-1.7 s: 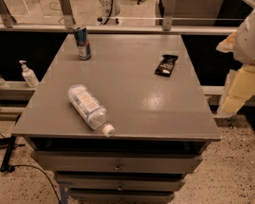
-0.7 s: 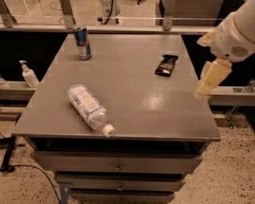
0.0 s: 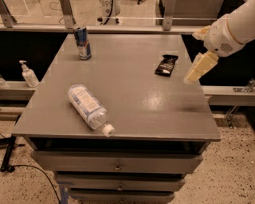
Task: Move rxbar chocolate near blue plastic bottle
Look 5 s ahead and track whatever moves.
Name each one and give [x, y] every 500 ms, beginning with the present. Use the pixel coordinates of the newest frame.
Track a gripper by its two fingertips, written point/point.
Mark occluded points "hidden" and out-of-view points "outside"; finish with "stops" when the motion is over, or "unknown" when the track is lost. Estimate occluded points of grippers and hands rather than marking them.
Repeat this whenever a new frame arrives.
robot gripper: [186, 81]/[194, 35] [182, 75]/[193, 36] [176, 74]/[188, 40] [170, 74]/[181, 46] [164, 75]/[175, 53] [163, 70]/[170, 56] [165, 66]/[168, 59] [165, 66]/[167, 63] [162, 71]/[163, 68] [163, 71]/[164, 68] [161, 75]/[165, 61]

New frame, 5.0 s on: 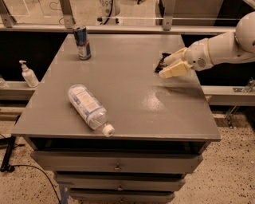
black rxbar chocolate wrapper: [165, 64] [165, 64] [165, 64] [165, 64] [164, 64] [163, 65] [162, 65] [162, 64] [166, 63] [165, 65] [151, 79]
robot gripper: [161, 75]/[165, 61] [162, 78]/[174, 51] [161, 79]/[176, 48] [159, 77]/[171, 52] [158, 75]/[168, 54] [158, 74]/[166, 55] [158, 72]/[165, 56] [159, 71]/[166, 55] [165, 72]/[168, 51] [165, 75]/[166, 51] [152, 90]/[151, 65]

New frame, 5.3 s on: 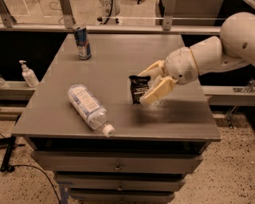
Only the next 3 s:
black rxbar chocolate wrapper: [140, 90] [129, 98] [122, 103] [121, 99] [122, 102] stops
robot gripper: [142, 101]/[139, 75] [132, 110]/[127, 84] [125, 114]/[120, 88] [122, 108]/[119, 85] [127, 114]/[122, 77] [140, 112]/[132, 69] [158, 102]/[152, 59]

